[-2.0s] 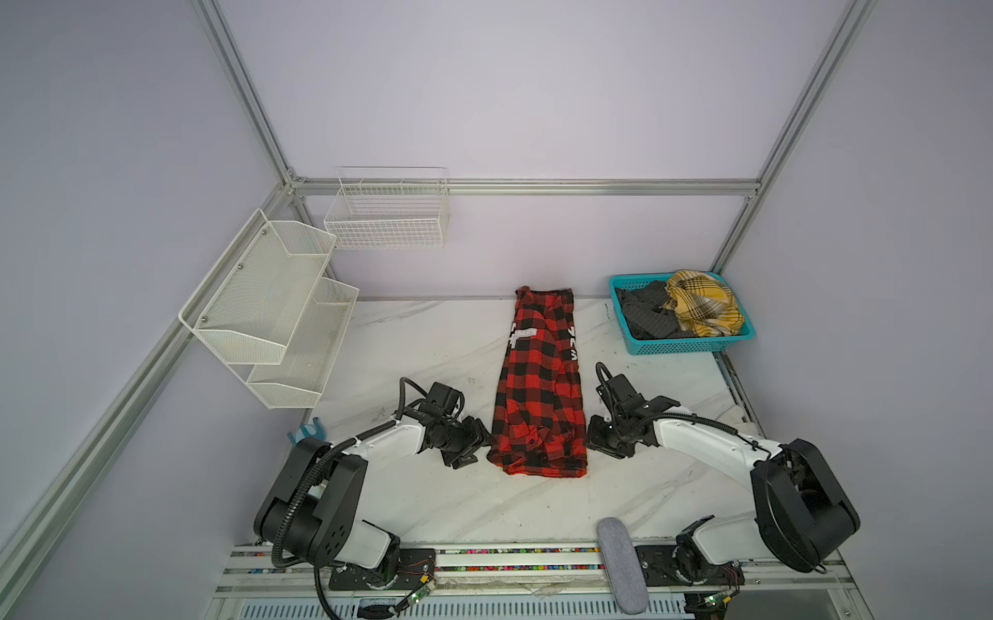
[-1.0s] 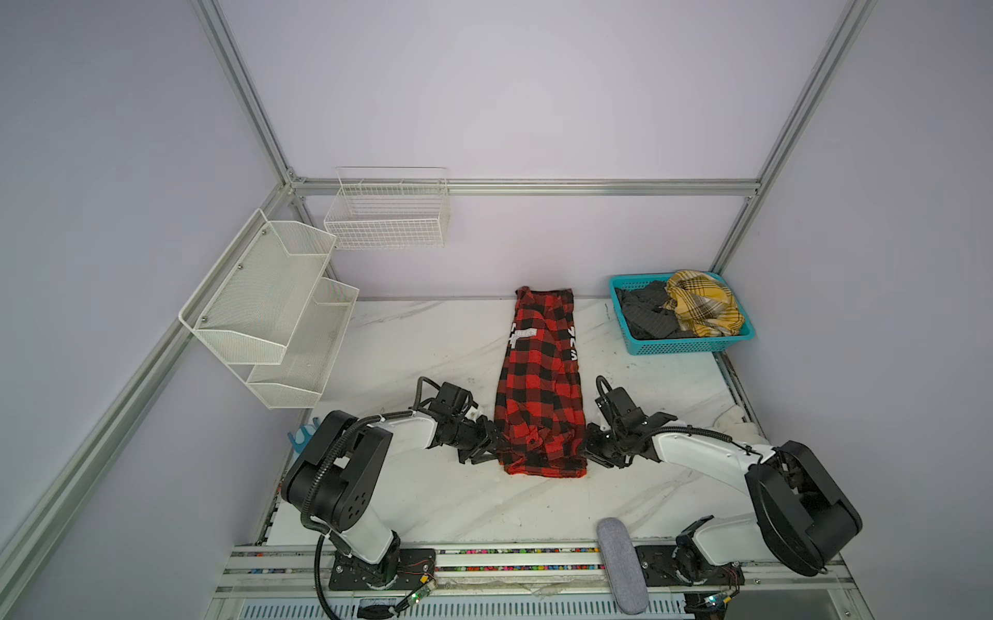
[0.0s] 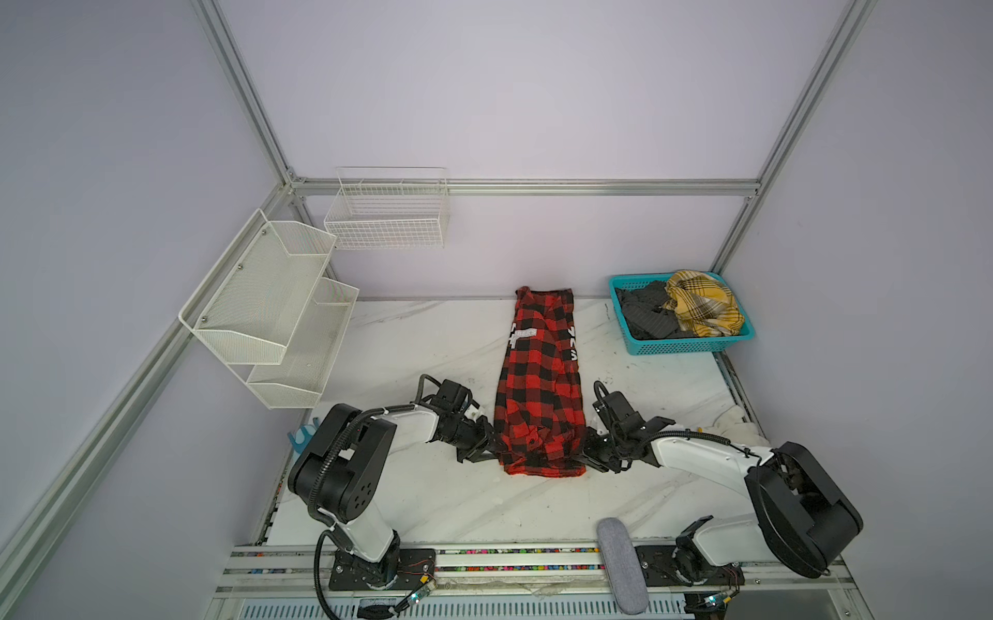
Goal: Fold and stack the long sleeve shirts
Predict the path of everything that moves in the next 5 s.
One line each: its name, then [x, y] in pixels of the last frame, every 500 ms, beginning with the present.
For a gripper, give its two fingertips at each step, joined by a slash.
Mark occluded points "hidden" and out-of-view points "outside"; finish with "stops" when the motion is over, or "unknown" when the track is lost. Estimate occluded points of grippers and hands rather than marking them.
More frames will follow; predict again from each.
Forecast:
red and black plaid shirt: [540, 388] [540, 388] [541, 403] [547, 385] [557, 351] [559, 344] [553, 350] [547, 358] [540, 366] [534, 392] [534, 392]
robot's left gripper: [499, 457]/[506, 451] [507, 457]/[507, 456] [500, 469]/[500, 469] [509, 447]/[509, 447] [531, 345]/[536, 339] [504, 331]/[517, 317] [551, 369]/[562, 361] [541, 371]/[553, 362] [513, 419]/[525, 411] [507, 395]/[517, 389] [508, 392]/[515, 387]
robot's right gripper: [573, 456]/[581, 461] [576, 458]/[576, 458] [576, 475]/[576, 475] [580, 434]/[581, 434] [586, 336]/[589, 338] [586, 323]/[611, 335] [592, 360]/[599, 362] [577, 365]/[584, 367] [561, 408]/[570, 410] [550, 390]/[559, 393] [549, 383]/[555, 385]

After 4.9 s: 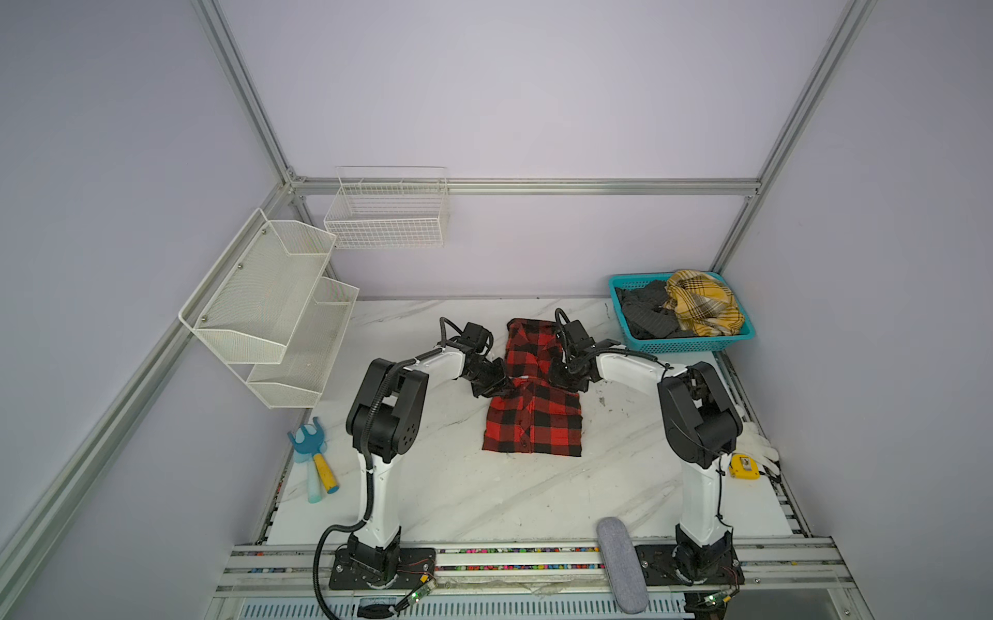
robot's left gripper: [508, 392]/[515, 387] [503, 376]/[515, 369] [527, 410]/[536, 407] [522, 422]/[530, 419] [522, 423]/[529, 421] [518, 412]/[529, 409] [532, 395]/[539, 392] [531, 393]/[538, 390] [521, 367]/[536, 360] [513, 399]/[519, 396] [514, 414]/[519, 411]
robot's right gripper: [550, 384]/[556, 386] [552, 365]/[573, 370] [568, 399]/[585, 404] [570, 397]/[574, 398] [569, 370]/[569, 370] [564, 372]/[576, 375] [563, 373]/[567, 374] [560, 414]/[560, 414] [554, 389]/[557, 389] [542, 415]/[545, 416] [543, 429]/[547, 429]

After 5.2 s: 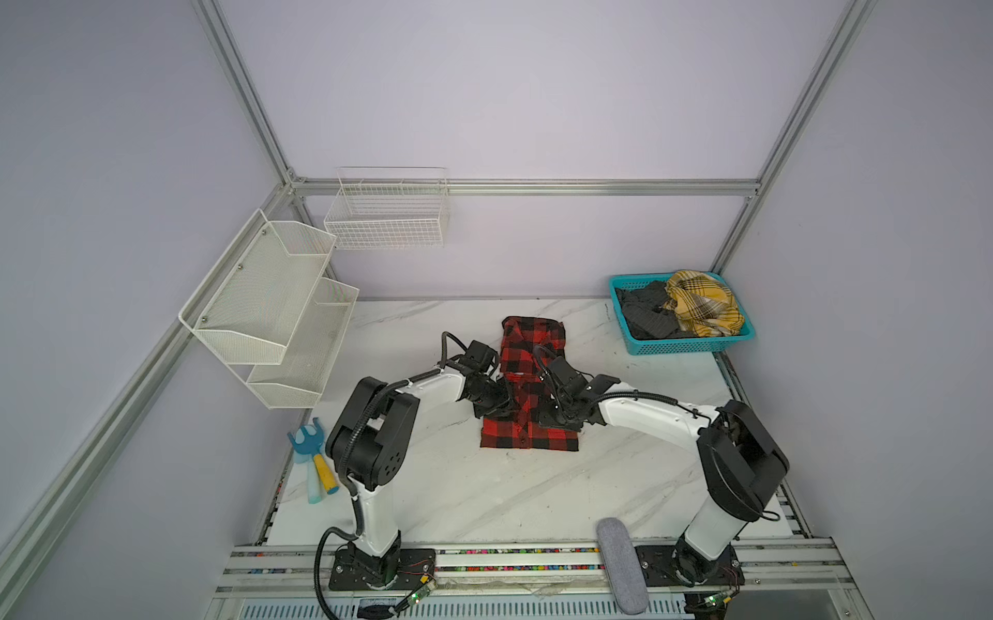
red and black plaid shirt: [531, 388] [531, 388] [531, 388] [531, 388] [531, 388] [531, 388] [531, 388] [531, 389] [531, 398] [532, 411] [538, 404]
robot's left gripper: [511, 412]/[519, 407] [457, 408]/[474, 396] [465, 443]/[480, 429] [471, 447]/[484, 433] [481, 446]/[493, 434] [484, 446]/[493, 436] [488, 445]/[492, 439] [490, 443]/[491, 442] [486, 462]/[487, 461] [485, 476]/[486, 476] [492, 437]/[492, 437]
robot's right gripper: [539, 417]/[553, 418] [552, 411]/[574, 414] [568, 439]/[588, 445] [567, 439]/[583, 444] [568, 440]/[577, 443] [567, 440]/[578, 444] [568, 443]/[578, 447] [571, 444]/[571, 444] [575, 450]/[575, 450] [582, 461]/[582, 461] [587, 441]/[587, 441]

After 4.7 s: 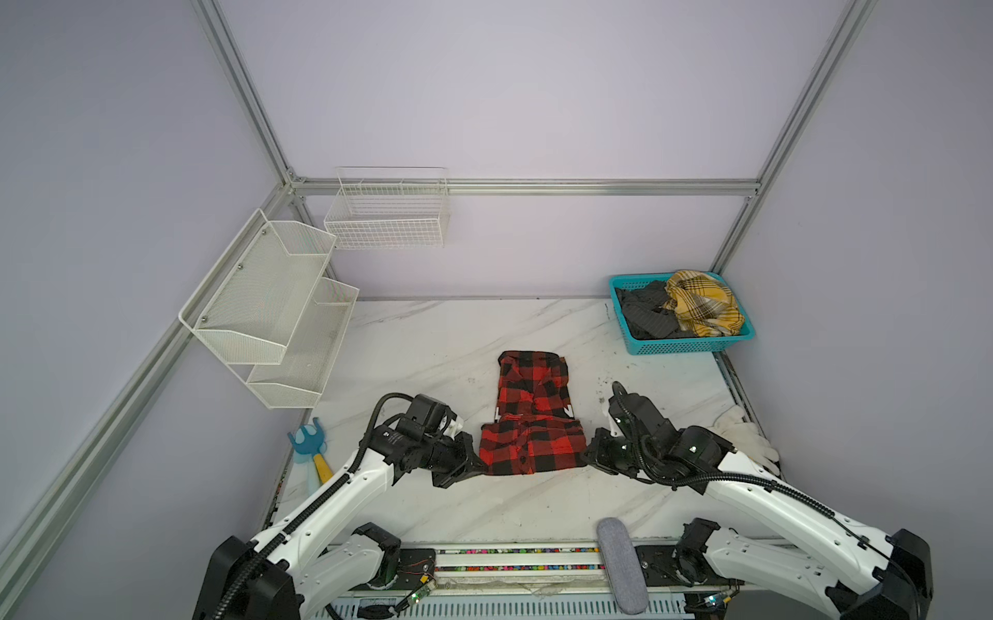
red and black plaid shirt: [532, 417] [542, 395] [552, 373] [562, 350] [553, 357] [531, 392] [521, 409] stops
robot's left gripper: [486, 469]/[486, 469] [501, 411]/[501, 410] [524, 318]/[536, 307] [521, 309]/[532, 299] [539, 362]/[546, 356] [493, 418]/[506, 410] [466, 404]/[483, 388] [478, 378]/[488, 369] [482, 369]/[483, 369] [471, 383]/[471, 382] [462, 380]/[470, 373]
robot's right gripper: [583, 455]/[583, 455] [587, 405]/[587, 405] [575, 302]/[594, 316] [583, 318]/[596, 324] [568, 345]/[580, 349] [540, 389]/[557, 392] [546, 379]/[570, 384] [542, 377]/[558, 380] [543, 369]/[544, 369] [534, 375]/[535, 375] [537, 368]/[552, 371]

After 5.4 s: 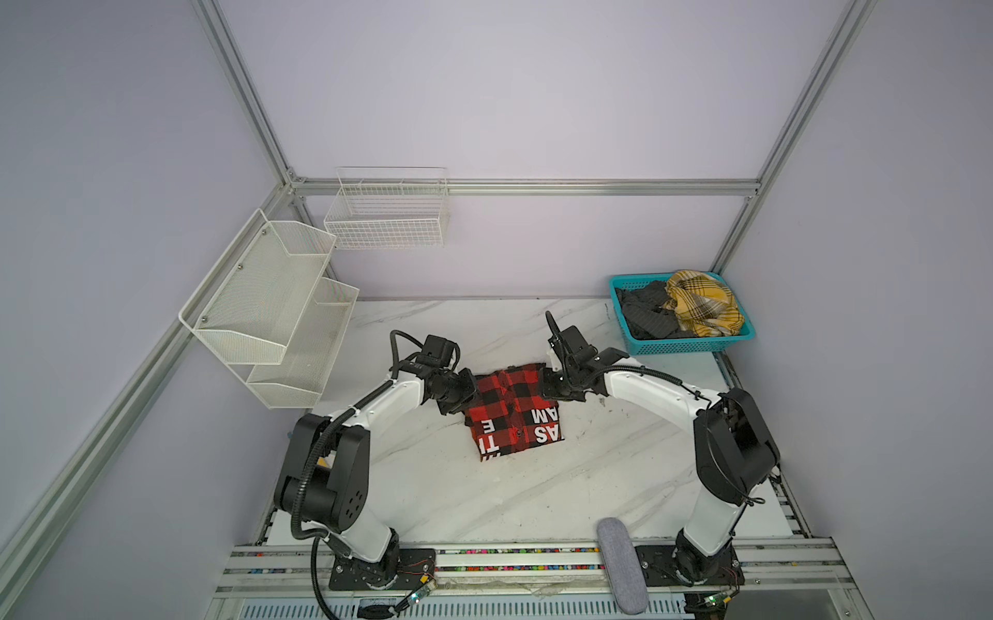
robot's left gripper: [477, 400]/[483, 396] [474, 405]/[478, 402] [469, 398]/[477, 392] [478, 440]/[481, 438] [477, 455]/[478, 454] [480, 393]/[485, 390] [479, 400]/[481, 398] [474, 380]/[482, 374] [439, 376]/[458, 362] [436, 410]/[454, 392] [441, 423]/[459, 404]
robot's right gripper: [538, 391]/[547, 392] [539, 425]/[544, 425] [537, 427]/[544, 427] [510, 432]/[516, 432] [517, 454]/[521, 454] [527, 393]/[531, 394] [538, 391]/[540, 392] [539, 381]/[545, 382] [548, 392]/[556, 394] [542, 396]/[551, 398] [539, 405]/[544, 406]

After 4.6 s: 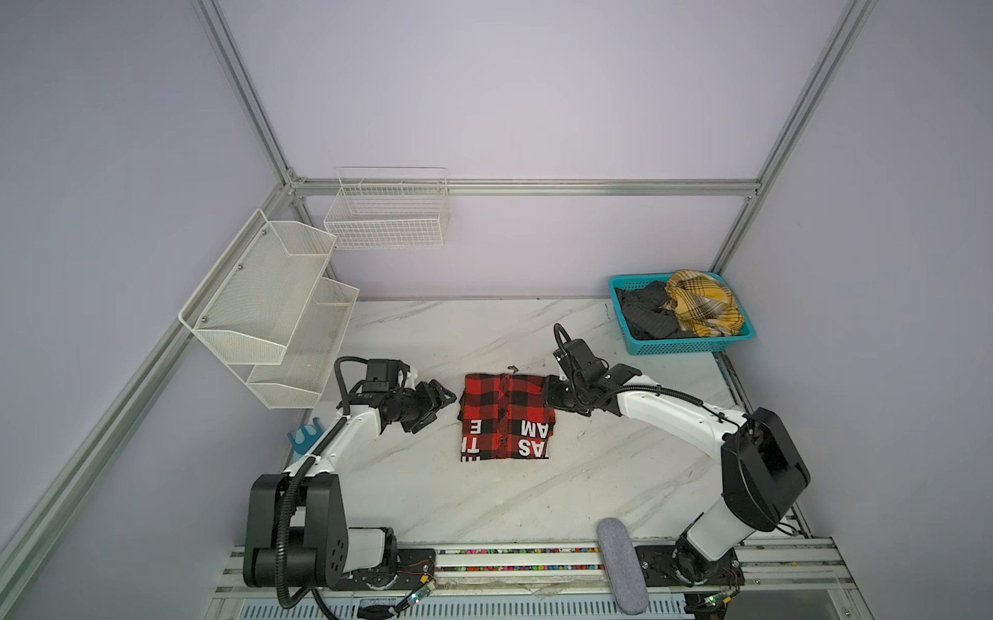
red and black plaid shirt: [507, 415] [507, 415] [507, 415] [507, 415] [508, 416] [509, 417] [511, 417] [504, 417] [432, 411] [408, 416] [438, 422]
robot's left gripper: [437, 414]/[455, 397] [442, 425]/[459, 406] [446, 423]/[461, 404] [450, 420]/[464, 401] [471, 413]/[483, 396] [486, 411]/[490, 405] [490, 412]/[491, 409] [487, 410]/[488, 408] [429, 374]/[432, 373] [398, 391]/[401, 391] [491, 377]/[526, 379]
robot's right gripper: [541, 398]/[549, 399] [539, 406]/[544, 407] [537, 408]/[541, 409] [536, 414]/[540, 415] [536, 416]/[540, 417] [535, 417]/[538, 417] [538, 413]/[540, 413] [541, 397]/[543, 398] [546, 386]/[548, 387] [568, 393]/[570, 393] [587, 390]/[597, 394]

